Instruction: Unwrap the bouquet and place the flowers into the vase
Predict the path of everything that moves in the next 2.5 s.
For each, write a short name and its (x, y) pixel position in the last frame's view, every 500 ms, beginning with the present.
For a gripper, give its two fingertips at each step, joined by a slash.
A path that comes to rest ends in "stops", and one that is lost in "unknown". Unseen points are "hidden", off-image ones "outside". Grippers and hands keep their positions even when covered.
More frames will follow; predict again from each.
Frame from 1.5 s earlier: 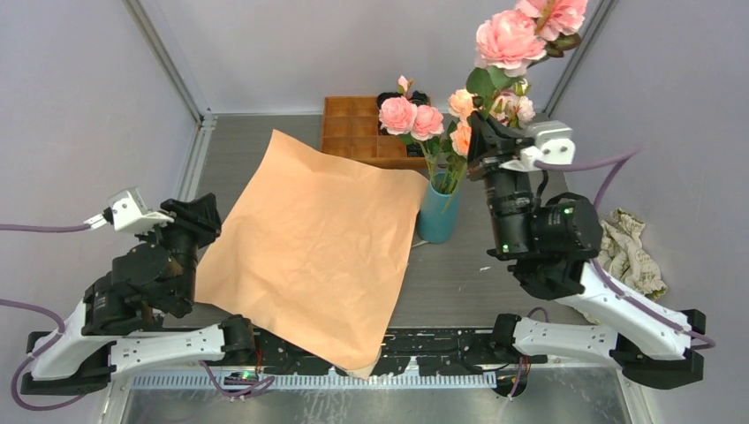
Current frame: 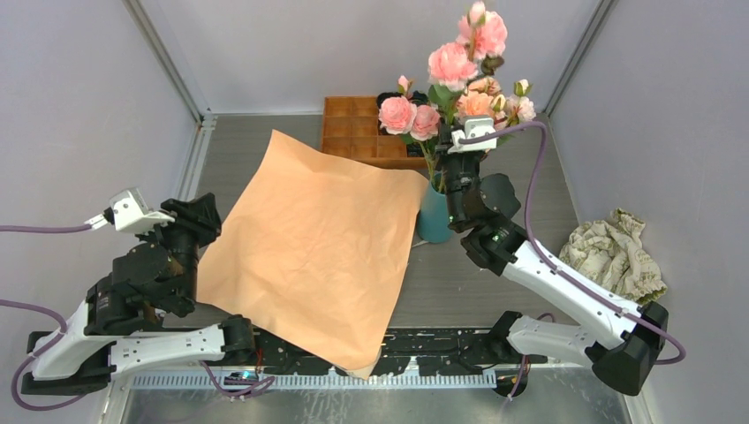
pink rose stem: (462, 73) (462, 120) (465, 147) (457, 145) (457, 144) (463, 148)
robot's right gripper: (441, 117)/(451, 117) (431, 124)/(478, 121) (435, 137)/(481, 135) (436, 173)/(477, 173) (431, 205)/(468, 206) (465, 215)/(502, 221)

